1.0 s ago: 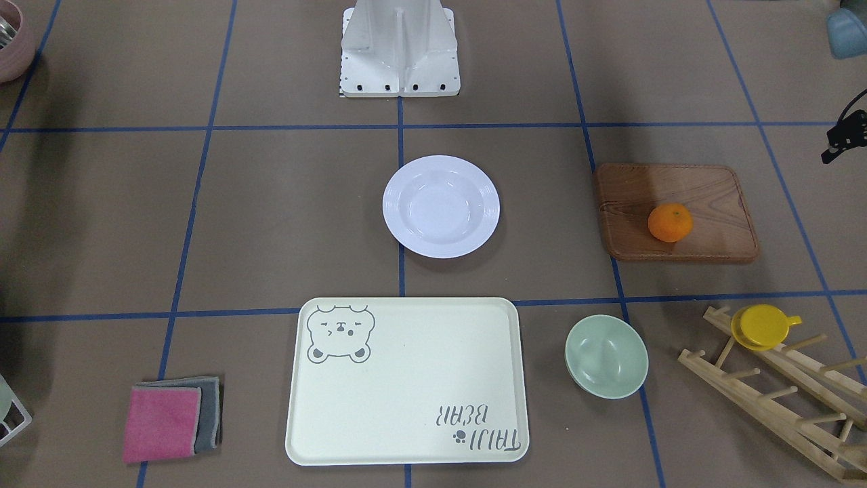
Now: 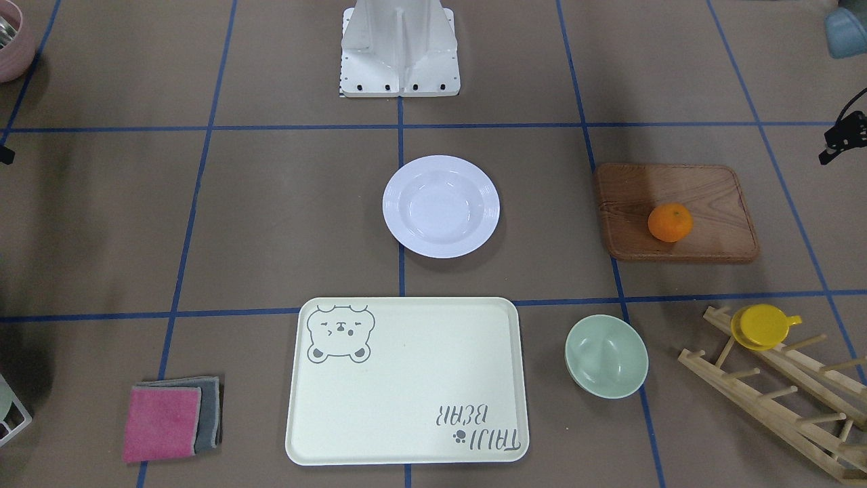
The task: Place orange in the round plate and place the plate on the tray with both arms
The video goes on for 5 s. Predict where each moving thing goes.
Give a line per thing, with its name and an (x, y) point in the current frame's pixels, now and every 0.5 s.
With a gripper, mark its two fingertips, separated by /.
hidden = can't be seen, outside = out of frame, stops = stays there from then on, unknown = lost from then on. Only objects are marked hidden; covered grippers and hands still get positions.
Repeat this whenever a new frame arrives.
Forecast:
orange: (669, 222) (669, 222) (669, 222) (669, 223) (667, 223) (666, 223) (624, 228) (555, 221) (483, 203) (469, 199) (462, 198)
robot's left gripper: outside/(820, 164) (827, 180)/(781, 177) (757, 198)/(715, 198) (718, 212)/(676, 215) (697, 221)/(655, 226) (688, 220)/(649, 225) (651, 225)/(618, 232) (564, 217)/(531, 225) (501, 199)/(468, 207) (481, 186)/(448, 193) (485, 185)/(444, 194)
robot's right gripper: (56, 156)/(16, 180) (195, 160)/(164, 176) (307, 138)/(281, 155) (360, 132)/(331, 149) (371, 134)/(340, 150) (371, 133)/(341, 150) (384, 146)/(353, 162) (395, 181)/(362, 194) (398, 204)/(364, 214) (400, 203)/(366, 212) (409, 191)/(376, 200)

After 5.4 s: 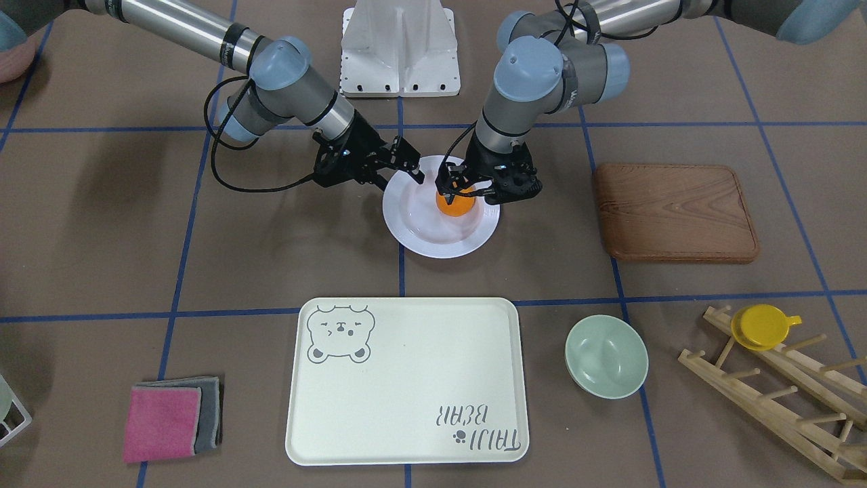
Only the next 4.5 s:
orange: (457, 198) (465, 200) (471, 207) (470, 234) (448, 300) (425, 367) (418, 387) (420, 382) stops
round white plate: (440, 206) (451, 208) (459, 210) (453, 225) (433, 288) (412, 350) (405, 372) stops
robot's left gripper: (493, 192)/(451, 199) (521, 195)/(478, 200) (543, 199)/(499, 203) (582, 202)/(536, 204) (626, 213)/(578, 213) (685, 230)/(634, 226) (692, 232)/(641, 228) (695, 234)/(643, 230) (773, 231)/(718, 221) outside/(821, 195)
robot's right gripper: (421, 181)/(389, 191) (423, 182)/(404, 189) (418, 186)/(416, 187) (421, 186)/(419, 187) (425, 234)/(424, 234) (390, 309)/(390, 308) (393, 316)/(389, 315) (347, 253)/(309, 253) (219, 239)/(165, 243) (67, 251)/outside

